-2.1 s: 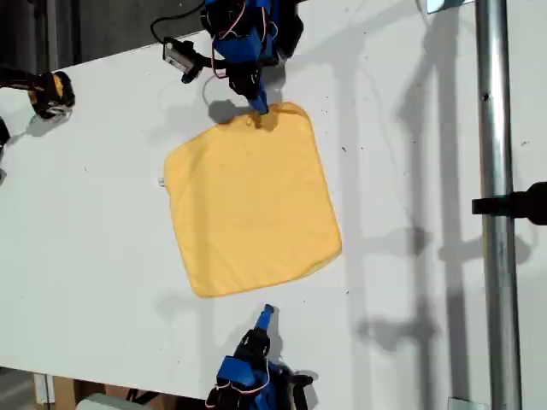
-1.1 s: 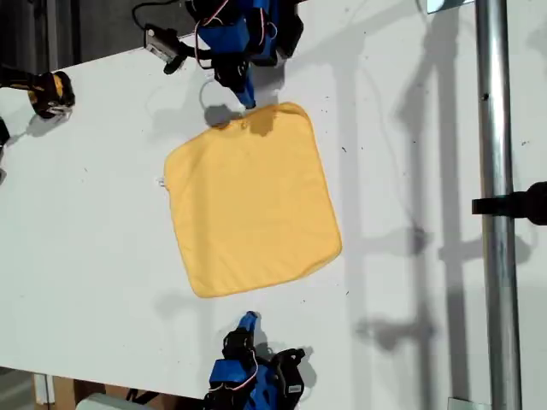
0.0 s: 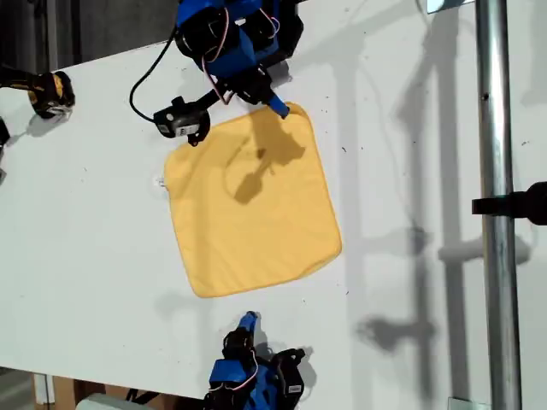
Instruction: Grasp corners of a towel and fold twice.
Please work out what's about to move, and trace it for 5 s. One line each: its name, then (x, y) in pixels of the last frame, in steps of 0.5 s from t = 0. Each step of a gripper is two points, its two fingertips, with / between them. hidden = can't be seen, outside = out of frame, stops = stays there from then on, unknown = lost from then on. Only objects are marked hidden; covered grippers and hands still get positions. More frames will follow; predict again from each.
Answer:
robot's left gripper: (252, 311)/(252, 311) (252, 311)/(252, 311) (252, 311)/(252, 311) (252, 311)/(252, 311) (252, 311)/(252, 311) (252, 309)/(252, 309) (248, 302)/(248, 302) (270, 268)/(270, 268) (310, 247)/(310, 247) (316, 250)/(294, 261) (318, 248)/(300, 264)
robot's right gripper: (263, 95)/(275, 105) (264, 92)/(290, 115) (276, 99)/(299, 122) (276, 101)/(294, 124) (278, 103)/(286, 114) (278, 108)/(278, 108) stops

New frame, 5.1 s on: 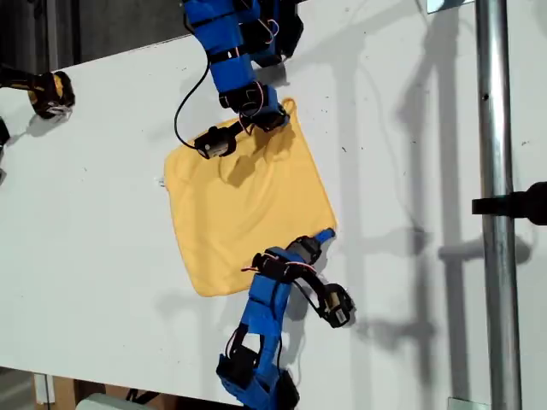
yellow towel: (247, 199) (245, 199) (251, 200) (260, 202) (252, 205) (232, 208) (213, 211) (204, 212) (211, 211) (219, 210) (220, 210)
robot's left gripper: (317, 246)/(300, 263) (315, 246)/(311, 250) (318, 251)/(317, 252) (334, 269)/(333, 270) (280, 270)/(279, 271) (226, 274)/(225, 275) (197, 281)/(197, 282) (186, 284)/(186, 284) (204, 285)/(204, 286) (230, 282)/(229, 282) (238, 283)/(237, 285)
robot's right gripper: (278, 111)/(278, 112) (278, 111)/(278, 111) (285, 115)/(285, 115) (306, 120)/(307, 120) (250, 131)/(251, 131) (191, 138)/(191, 138) (155, 149)/(155, 149) (135, 150)/(135, 151) (172, 142)/(172, 142) (206, 136)/(206, 136) (218, 128)/(219, 130)

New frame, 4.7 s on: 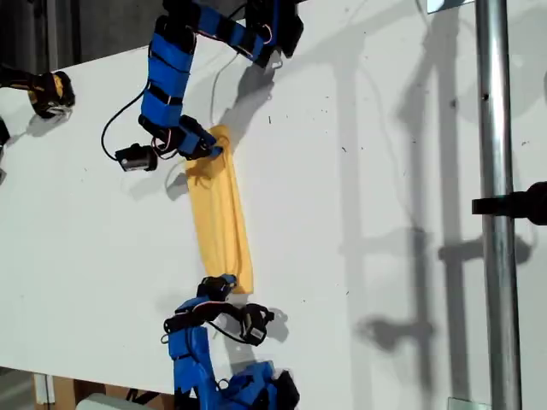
yellow towel: (220, 209) (220, 210) (220, 210) (220, 210) (220, 210) (220, 210) (222, 207) (225, 199) (228, 185) (230, 183) (231, 193)
robot's left gripper: (233, 282)/(233, 282) (240, 291)/(237, 303) (229, 299)/(225, 320) (234, 305)/(233, 310) (240, 304)/(240, 305) stops
robot's right gripper: (211, 134)/(211, 134) (221, 119)/(227, 136) (196, 97)/(199, 126) (196, 80)/(189, 108) (198, 107)/(194, 138) (209, 125)/(209, 155) (208, 147)/(209, 150) (210, 125)/(210, 125) (221, 96)/(221, 97) (195, 154)/(195, 155) (214, 192)/(214, 192)

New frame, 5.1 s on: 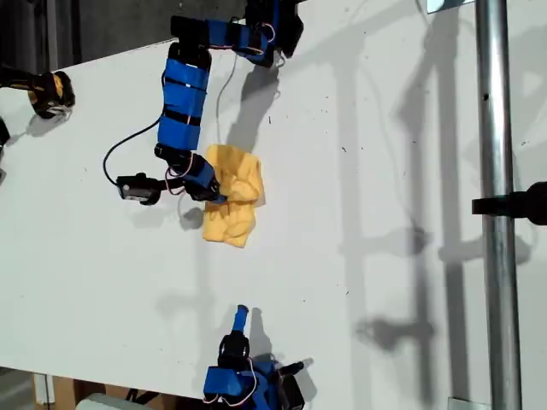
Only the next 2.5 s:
yellow towel: (232, 195) (230, 199) (229, 203) stops
robot's left gripper: (243, 306)/(243, 306) (244, 306)/(244, 306) (244, 305)/(244, 306) (246, 303)/(245, 304) (259, 299)/(257, 301) (255, 309)/(256, 313)
robot's right gripper: (216, 196)/(216, 196) (209, 214)/(209, 215) (202, 227)/(204, 249) (174, 162)/(174, 162) (238, 109)/(238, 109) (252, 99)/(251, 101)

